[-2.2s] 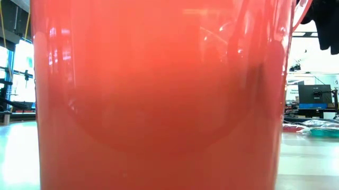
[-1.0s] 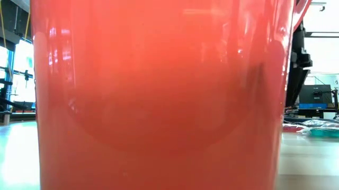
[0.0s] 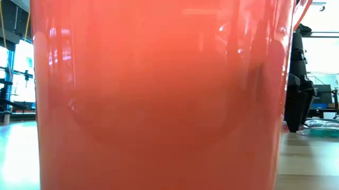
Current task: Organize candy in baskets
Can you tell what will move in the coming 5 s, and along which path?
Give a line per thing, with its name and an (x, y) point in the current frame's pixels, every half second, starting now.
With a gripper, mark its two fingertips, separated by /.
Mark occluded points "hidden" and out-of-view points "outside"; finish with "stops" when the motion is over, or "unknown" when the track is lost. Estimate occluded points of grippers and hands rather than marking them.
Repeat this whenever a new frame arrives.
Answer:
pink wrapped candy: (291, 127) (292, 115) hidden hidden hidden hidden hidden hidden hidden hidden hidden
right gripper: (293, 132)/(302, 126) (286, 117)/(292, 113) outside outside outside outside outside outside outside outside outside

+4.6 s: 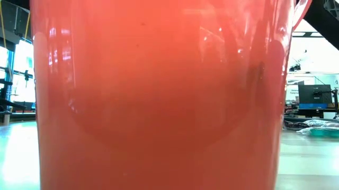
red plastic bucket: (160, 91) (160, 91) (177, 91) (194, 91) (227, 90) stops
orange wrapped candy: (326, 126) (326, 126) (326, 126) (326, 126) (326, 126) (326, 126) hidden hidden (335, 129) stops

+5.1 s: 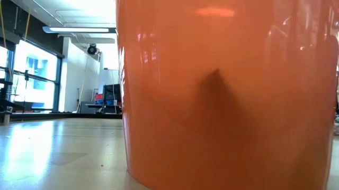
right gripper: outside outside outside (71, 2)/(76, 3) outside outside outside (0, 11)/(0, 9) outside outside outside

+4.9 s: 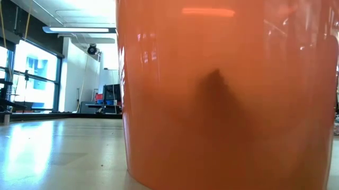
orange wrapped candy: (335, 129) (335, 129) (335, 129) (335, 129) (335, 129) hidden hidden hidden (104, 11) (63, 7) (8, 2)
right gripper: outside outside outside outside outside (334, 135)/(338, 131) outside outside (101, 9)/(105, 11) (60, 5)/(66, 6) (6, 0)/(13, 0)
left gripper: outside outside outside (95, 4)/(100, 2) (96, 7)/(101, 5) (96, 9)/(101, 7) (95, 10)/(100, 9) (94, 11)/(98, 9) (90, 9)/(93, 8) (87, 8)/(91, 6) (87, 6)/(91, 4)

